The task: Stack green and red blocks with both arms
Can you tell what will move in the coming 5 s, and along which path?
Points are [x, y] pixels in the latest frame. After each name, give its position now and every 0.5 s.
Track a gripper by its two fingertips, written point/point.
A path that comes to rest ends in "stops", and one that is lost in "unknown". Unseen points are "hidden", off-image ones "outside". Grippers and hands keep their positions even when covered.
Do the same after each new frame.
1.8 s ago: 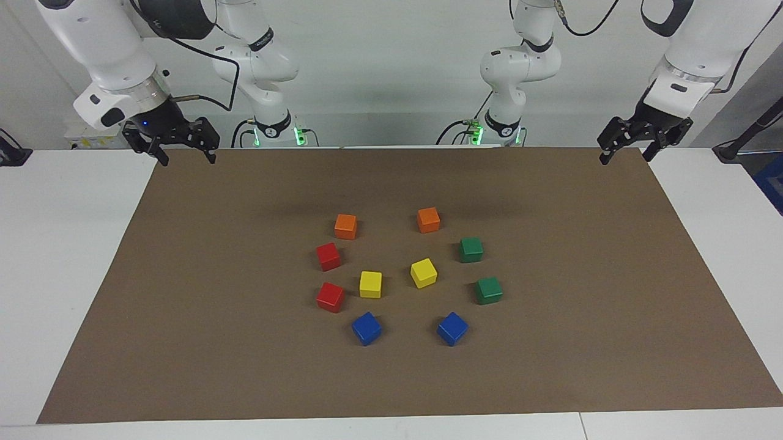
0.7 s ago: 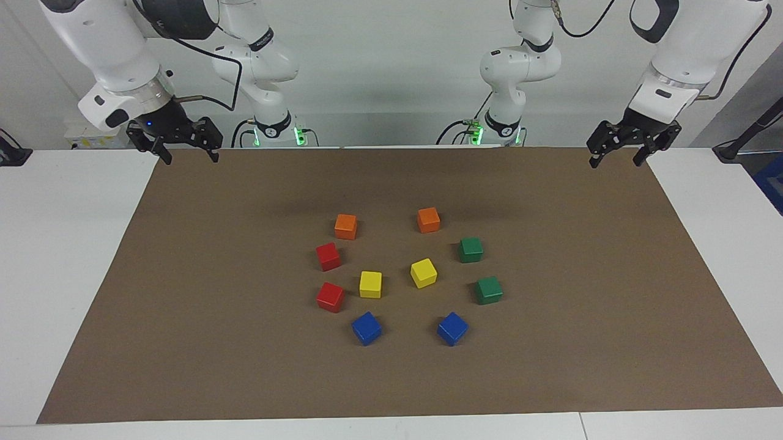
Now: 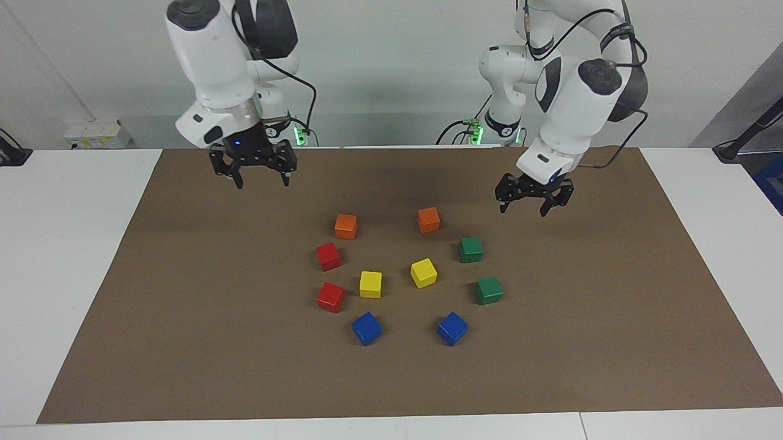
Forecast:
red block: [328, 257] [328, 257] [328, 257] [328, 257] [327, 257] [327, 257] [259, 266] [213, 277] [217, 283] stops
green block: [471, 249] [471, 249] [471, 249] [471, 249] [471, 249] [470, 249] [534, 245] [597, 235] stops
robot's left gripper: [505, 211]/[541, 214] [468, 243]/[501, 248] [463, 253]/[495, 255] [457, 254]/[488, 253] [457, 255]/[483, 254] [459, 255]/[477, 255] [521, 249]/[540, 248] [598, 234]/[616, 235] [594, 236]/[611, 237] [593, 238]/[610, 238] [594, 236]/[619, 238]
robot's right gripper: [243, 186]/[286, 184] [299, 235]/[335, 232] [300, 241]/[336, 237] [305, 248]/[340, 243] [309, 253]/[342, 248] [314, 257]/[338, 253] [229, 267]/[252, 263] [204, 274]/[226, 272] [208, 279]/[229, 278] stops

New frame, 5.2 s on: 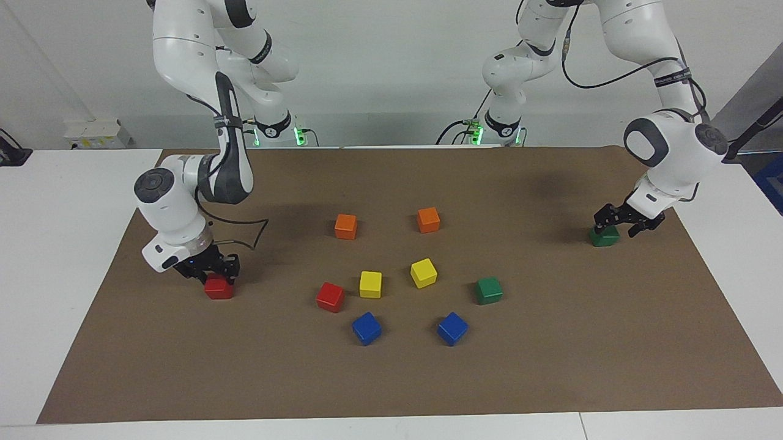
red block: [330, 297] [330, 297] [330, 297] [330, 297] [330, 297] [330, 297] [330, 297] [329, 297] [307, 285] [230, 268] [201, 278]
green block: [488, 290] [488, 290] [488, 290] [488, 290] [488, 290] [490, 290] [516, 283] [610, 236] [628, 223] [618, 224] [615, 225]
robot's left gripper: [599, 232]/[630, 235] [553, 243]/[587, 242] [486, 270]/[520, 268] [475, 286]/[507, 283] [473, 292]/[505, 288] [477, 294]/[499, 290] [498, 290]/[516, 286] [597, 235]/[617, 234] [618, 221]/[638, 222] [606, 225]/[625, 226] [602, 227]/[620, 227]
robot's right gripper: [207, 283]/[230, 282] [187, 266]/[225, 265] [229, 254]/[273, 250] [282, 278]/[319, 279] [301, 290]/[336, 295] [305, 298]/[338, 305] [310, 299]/[344, 307] [313, 295]/[342, 302] [302, 288]/[323, 290] [202, 265]/[227, 262] [191, 279]/[215, 276]

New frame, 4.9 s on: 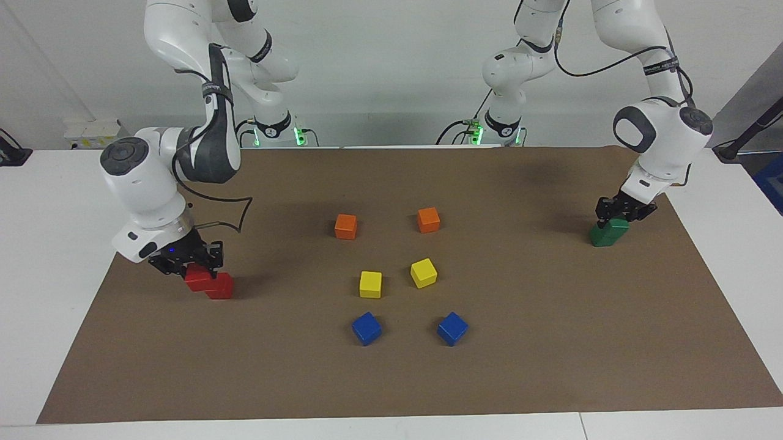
robot's left gripper: [602, 227]/[620, 227] [603, 227]/[621, 227] [597, 225]/[628, 226] [612, 215]/[645, 218] [636, 193]/[673, 194] [636, 177]/[673, 173] [629, 171]/[665, 166] [618, 171]/[654, 167] [622, 157]/[659, 152] [617, 164]/[656, 160] [618, 165]/[657, 161]
robot's right gripper: [189, 279]/[213, 275] [197, 280]/[220, 277] [197, 279]/[219, 277] [198, 278]/[220, 277] [200, 279]/[222, 279] [200, 279]/[222, 278] [191, 275]/[228, 274] [180, 230]/[222, 226] [175, 176]/[220, 171] stops

